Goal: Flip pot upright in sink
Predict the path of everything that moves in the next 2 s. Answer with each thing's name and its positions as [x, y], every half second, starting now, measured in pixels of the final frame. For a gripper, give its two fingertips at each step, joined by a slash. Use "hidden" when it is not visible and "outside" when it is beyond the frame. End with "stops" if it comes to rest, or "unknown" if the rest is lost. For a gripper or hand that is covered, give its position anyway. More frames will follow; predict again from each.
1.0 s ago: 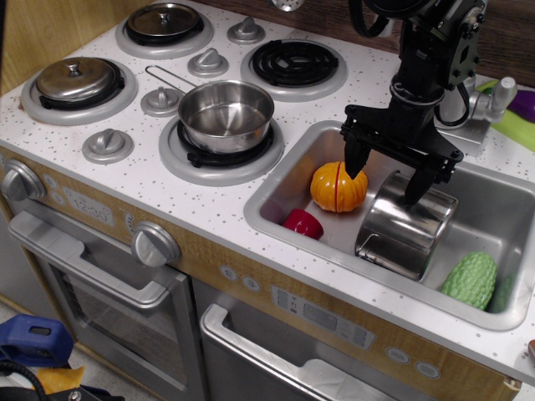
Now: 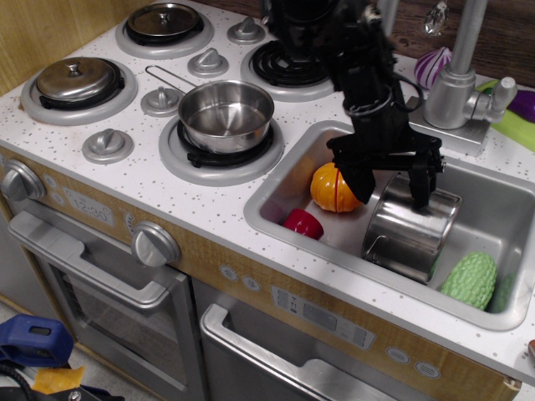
tall steel pot: [411, 227] [411, 228] [428, 237] [418, 241] [387, 217]
black robot gripper: [364, 202]/[420, 206] [378, 197]/[434, 190] [415, 192]/[454, 195] [451, 221]/[466, 224] [425, 206]/[437, 211]

